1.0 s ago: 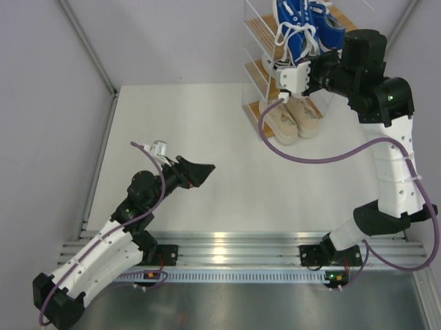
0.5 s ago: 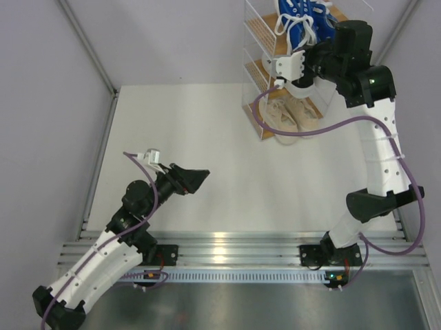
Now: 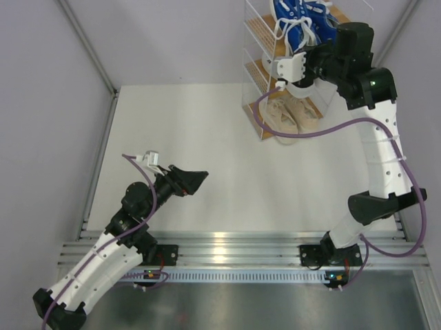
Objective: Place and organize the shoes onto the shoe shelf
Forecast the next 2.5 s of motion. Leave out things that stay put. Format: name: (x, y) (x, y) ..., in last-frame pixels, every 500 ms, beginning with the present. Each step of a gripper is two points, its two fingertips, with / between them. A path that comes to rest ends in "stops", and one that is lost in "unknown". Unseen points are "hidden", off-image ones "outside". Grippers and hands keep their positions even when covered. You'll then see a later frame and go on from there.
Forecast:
robot's left gripper: (194, 172)/(206, 172) (193, 172)/(206, 172) (193, 172)/(206, 172) (166, 155)/(188, 156) (158, 157)/(184, 160) (155, 161)/(181, 165)
robot's right gripper: (304, 50)/(304, 48) (312, 40)/(314, 30) (311, 34)/outside (340, 87)/(376, 74) (333, 150)/(361, 150) (360, 145)/(389, 155)

